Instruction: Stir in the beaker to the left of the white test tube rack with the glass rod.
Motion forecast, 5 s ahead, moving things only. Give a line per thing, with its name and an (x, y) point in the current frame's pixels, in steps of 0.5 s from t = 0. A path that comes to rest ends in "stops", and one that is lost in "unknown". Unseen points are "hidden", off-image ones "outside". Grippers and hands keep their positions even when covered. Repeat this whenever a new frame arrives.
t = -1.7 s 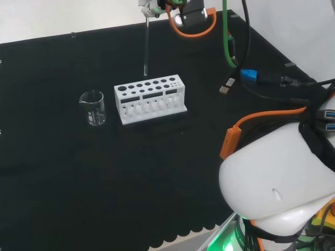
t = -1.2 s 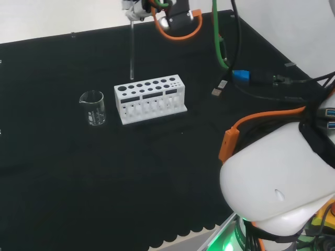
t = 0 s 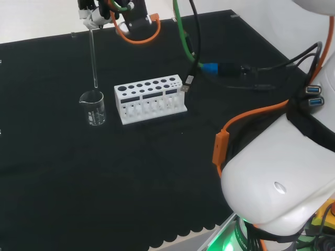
glass rod: (93, 54) (86, 59) (80, 63) (79, 66) (85, 68) (90, 73) (90, 79) (86, 82) (92, 75) (98, 78) (97, 81)
robot's hand: (95, 20) (93, 21) (82, 27) (78, 28) (87, 38) (90, 39) (91, 48) (86, 52) (93, 44) (101, 48) (99, 50)

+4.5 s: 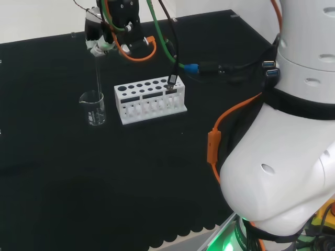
glass rod: (98, 78) (97, 81) (90, 78) (91, 73) (92, 69) (100, 81) (99, 88) (91, 84) (86, 83) (84, 80) (92, 78)
robot's hand: (101, 48) (99, 50) (91, 48) (94, 49) (95, 38) (104, 51) (106, 61) (92, 55) (89, 56) (83, 50) (93, 48)

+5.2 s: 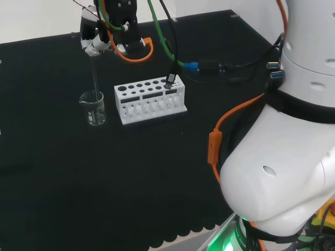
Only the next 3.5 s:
glass rod: (95, 78) (91, 81) (80, 86) (82, 81) (85, 79) (93, 81) (90, 84) (86, 86)
robot's hand: (96, 48) (92, 51) (67, 61) (81, 50) (84, 50) (93, 52) (97, 54) (84, 59)

